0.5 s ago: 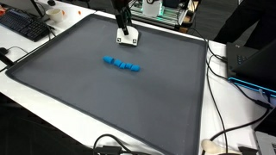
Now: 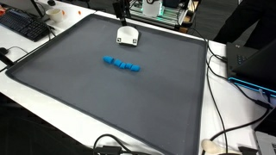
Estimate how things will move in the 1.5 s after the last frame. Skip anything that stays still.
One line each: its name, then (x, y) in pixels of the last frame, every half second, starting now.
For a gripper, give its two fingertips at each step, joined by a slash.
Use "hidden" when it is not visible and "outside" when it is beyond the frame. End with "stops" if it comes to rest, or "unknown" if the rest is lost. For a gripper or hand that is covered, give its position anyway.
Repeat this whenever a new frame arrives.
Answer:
gripper: (129, 18)/(125, 26) (125, 0)/(127, 8) outside/(137, 0) outside

